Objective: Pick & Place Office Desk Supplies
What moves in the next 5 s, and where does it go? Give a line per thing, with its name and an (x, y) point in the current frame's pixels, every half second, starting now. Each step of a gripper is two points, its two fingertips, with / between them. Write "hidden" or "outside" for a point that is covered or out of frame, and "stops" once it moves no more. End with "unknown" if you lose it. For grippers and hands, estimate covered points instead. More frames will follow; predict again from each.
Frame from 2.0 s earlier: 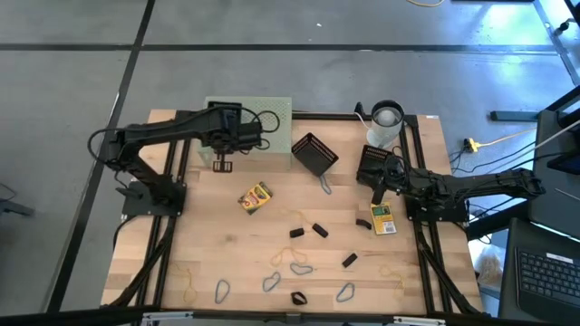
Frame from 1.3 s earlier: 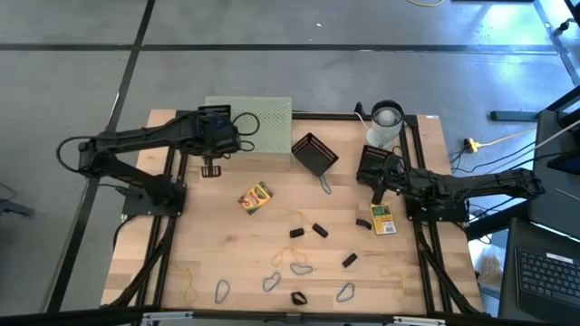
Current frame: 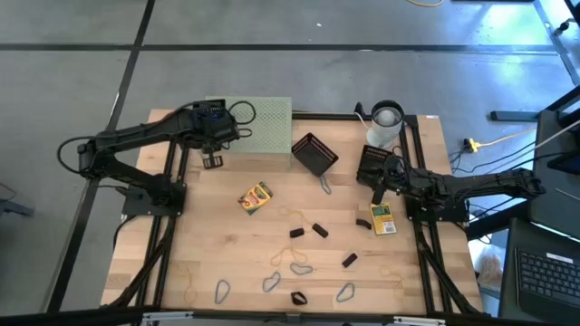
robot's left gripper: (214, 135)/(215, 141) (243, 146)/(245, 152) (264, 174)/(267, 180) (270, 190)/(270, 196) (266, 199)/(266, 205) (257, 225)/(256, 231) (242, 243)/(244, 250) (226, 270)/(231, 279) (217, 281)/(221, 291) (222, 276)/(224, 282) (229, 271)/(229, 271)

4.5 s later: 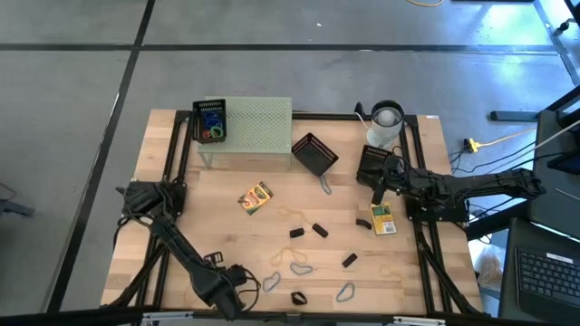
gray-blue hair tie: hidden hidden hidden hidden (319, 188) (332, 191) (342, 198) (339, 191) (338, 189) stops
robot's left gripper: (222, 276)/(224, 282) (229, 271)/(229, 271) (264, 227)/(264, 228) (301, 201)/(301, 201) (319, 181)/(319, 181) (335, 185)/(335, 185) (345, 189)/(345, 189) (343, 183)/(343, 184) (342, 181)/(342, 181) (342, 176)/(342, 176) (339, 174)/(340, 174)
robot's right gripper: (357, 173)/(358, 170) (357, 173)/(358, 170) (357, 173)/(358, 170) (357, 172)/(358, 169) (357, 169)/(359, 168) (366, 198)/(363, 193) (367, 202)/(365, 196) (342, 204)/(338, 196) (336, 206)/(331, 193) (331, 203)/(328, 194) (328, 192)/(328, 192)

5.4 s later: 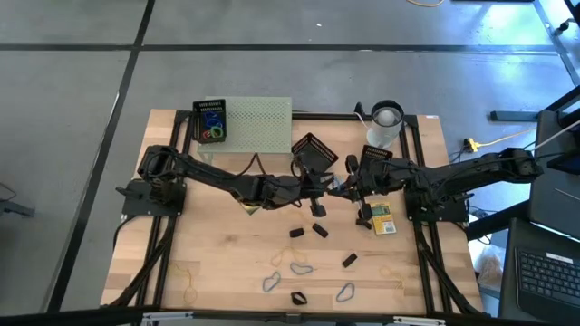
robot's left gripper: (334, 173)/(335, 177) (323, 166)/(328, 175) (317, 170)/(322, 179) (317, 170)/(322, 179) (317, 170)/(321, 179) (316, 172)/(320, 180) (311, 177)/(315, 186) stops
robot's right gripper: (328, 193)/(328, 193) (329, 179)/(329, 179) (350, 164)/(350, 164) (369, 166)/(370, 165) (368, 164)/(374, 160) (363, 177)/(368, 171) (375, 209)/(376, 203) (377, 217)/(377, 207) (377, 211)/(378, 202) stops

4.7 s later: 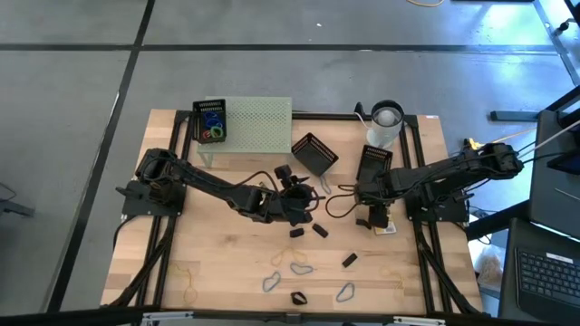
yellow crayon box with white label: (382, 218) (382, 218) (382, 219) hidden hidden hidden (316, 142) (310, 145) (309, 149) (311, 154) (314, 159)
black hair tie: (363, 224) (363, 224) (363, 223) (350, 218) (339, 215) stops
robot's left gripper: (309, 178)/(313, 187) (309, 179)/(312, 188) (307, 180)/(311, 188) (301, 177)/(306, 185) (300, 185)/(305, 194) (289, 186)/(294, 196) (280, 204)/(285, 214) (268, 216)/(274, 226) (270, 212)/(277, 222) (275, 207)/(280, 217) (257, 201)/(262, 210)
robot's right gripper: (373, 210)/(375, 201) (375, 211)/(376, 202) (375, 208)/(376, 207) (365, 209)/(365, 209) (343, 192)/(343, 192) (324, 162)/(324, 162) (320, 136)/(320, 136) (316, 141)/(317, 141) (315, 144)/(318, 140) (317, 155)/(322, 145) (319, 161)/(322, 153)

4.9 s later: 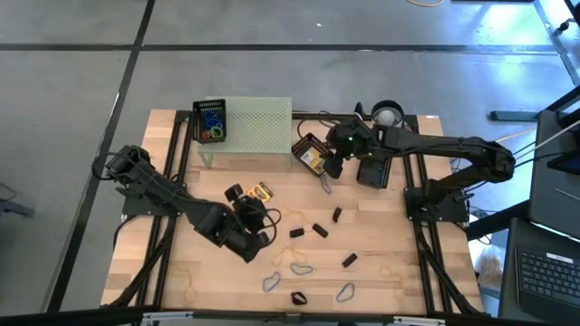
colorful yellow crayon box: (256, 197) (256, 197) (257, 197) (262, 197) (266, 197) (266, 197) (266, 198) (268, 198) (269, 198) stops
robot's left gripper: (261, 202)/(266, 211) (237, 198)/(243, 206) (233, 200)/(240, 207) (244, 204)/(250, 211) (256, 211)/(260, 219) (247, 195)/(252, 202) (252, 199)/(257, 207) (256, 202)/(260, 210) (254, 188)/(259, 195) (254, 179)/(260, 186) (252, 182)/(259, 188)
robot's right gripper: (320, 158)/(324, 149) (315, 172)/(318, 164) (307, 178)/(311, 170) (298, 184)/(302, 177) (289, 184)/(294, 177) (283, 192)/(289, 183) (282, 185)/(289, 177) (280, 190)/(285, 182) (282, 194)/(287, 185) (285, 203)/(289, 193) (285, 204)/(289, 193)

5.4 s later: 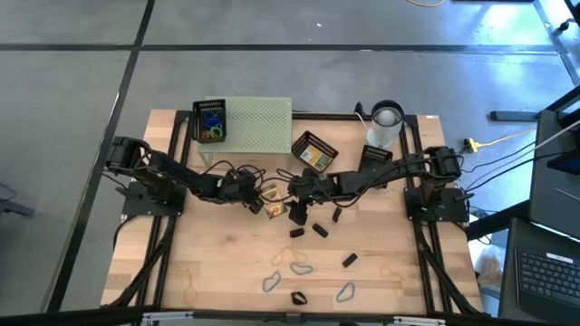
colorful yellow crayon box: (273, 201) (276, 200) (283, 202) (285, 204) (284, 203) (284, 203) (284, 203) (284, 204) (286, 207) (288, 211) (290, 216)
robot's left gripper: (255, 186)/(261, 192) (261, 191)/(261, 191) (268, 198)/(268, 198) (268, 197)/(268, 197) (270, 197)/(270, 197) (272, 195)/(274, 198) (270, 192)/(275, 197) (272, 198)/(273, 199) (274, 198)/(274, 198) (281, 202)/(281, 202) (283, 205)/(283, 205)
robot's right gripper: (285, 204)/(289, 193) (285, 204)/(289, 193) (291, 206)/(295, 196) (300, 213)/(304, 203) (299, 210)/(304, 201) (298, 210)/(303, 200) (298, 210)/(303, 200) (298, 210)/(303, 200) (300, 211)/(304, 201) (298, 209)/(302, 198) (293, 215)/(296, 202)

